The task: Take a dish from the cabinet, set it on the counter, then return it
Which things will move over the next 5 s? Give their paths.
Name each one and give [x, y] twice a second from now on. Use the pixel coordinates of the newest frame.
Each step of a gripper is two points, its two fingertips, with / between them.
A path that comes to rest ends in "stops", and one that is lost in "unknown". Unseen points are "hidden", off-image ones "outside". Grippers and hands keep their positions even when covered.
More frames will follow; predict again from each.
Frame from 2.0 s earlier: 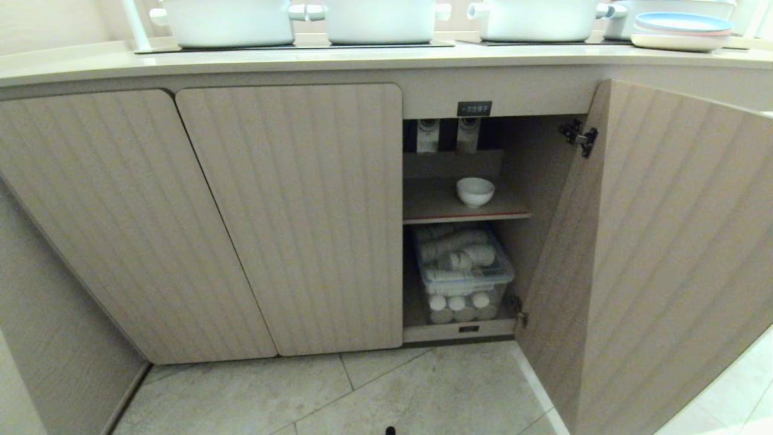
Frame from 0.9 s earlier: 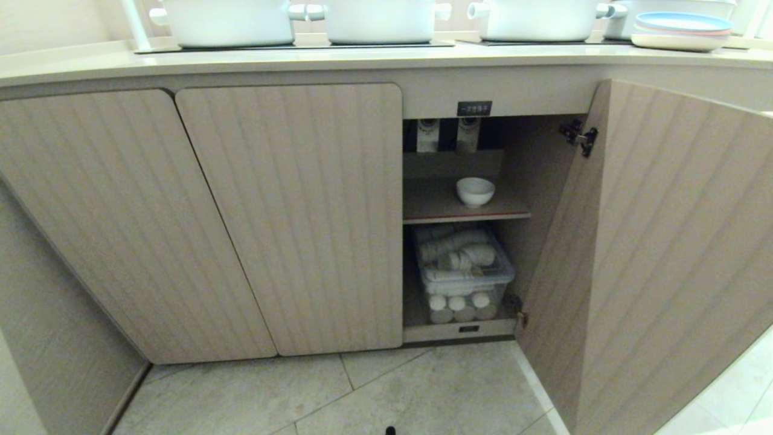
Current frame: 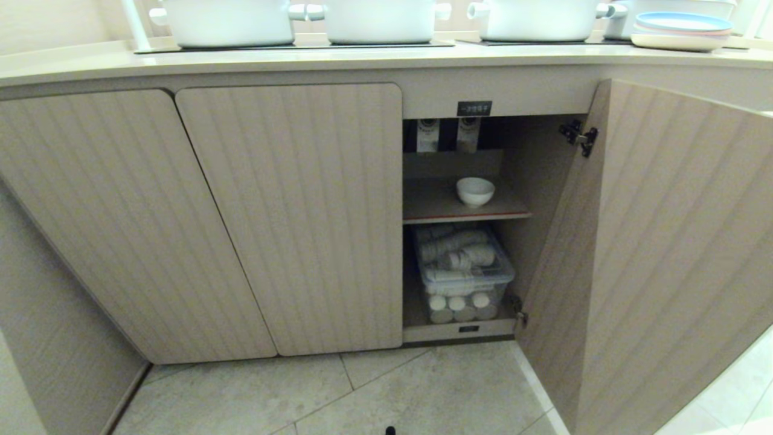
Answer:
ribbed wooden cabinet door: [662, 256] [662, 256] [662, 256] [661, 256] [656, 254] [650, 252] [645, 250] [642, 248] [637, 246] [632, 244] [625, 243]
robot's right gripper: outside outside outside outside outside outside [772, 204]/outside [760, 207]/[760, 209] [732, 208]/[732, 209] [718, 207]/[718, 209] [697, 206]/[696, 208]

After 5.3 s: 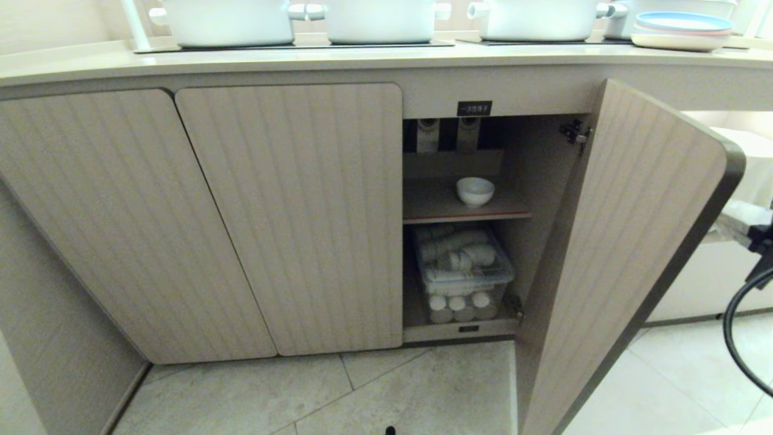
ribbed wooden cabinet door: [621, 243] [615, 243] [596, 243] [573, 243] [556, 244] [541, 243] [529, 239] [519, 233] [511, 227] [504, 222] [500, 217]
robot's right gripper: [688, 200]/[687, 202] [670, 188]/[670, 190] [640, 184]/[640, 186] [611, 185]/[611, 187] [594, 178]/[594, 179] [569, 172]/[569, 173] [564, 152]/[564, 153] [550, 158]/[551, 159] [541, 146]/[542, 147] [546, 157]/[547, 157] [574, 172]/[575, 172]

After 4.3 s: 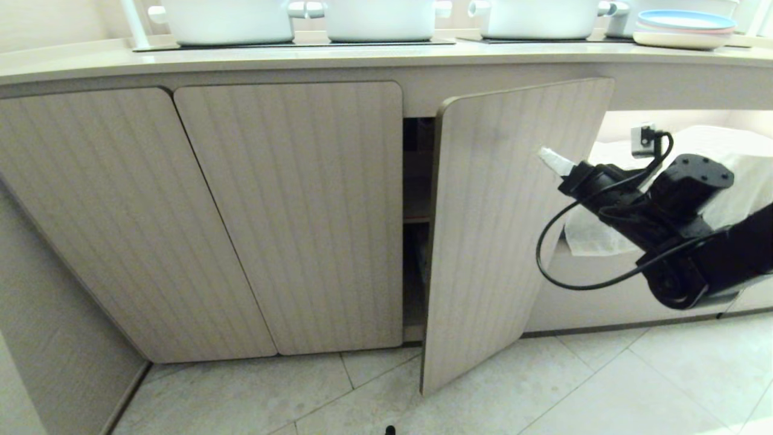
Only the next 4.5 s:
ribbed wooden cabinet door: [506, 224] [501, 219] [496, 214] [495, 210] [493, 208] stops
robot's right gripper: [543, 153]/[544, 153] [561, 167]/[562, 168] [613, 208]/[614, 208] [714, 279]/[717, 279] outside outside outside stops

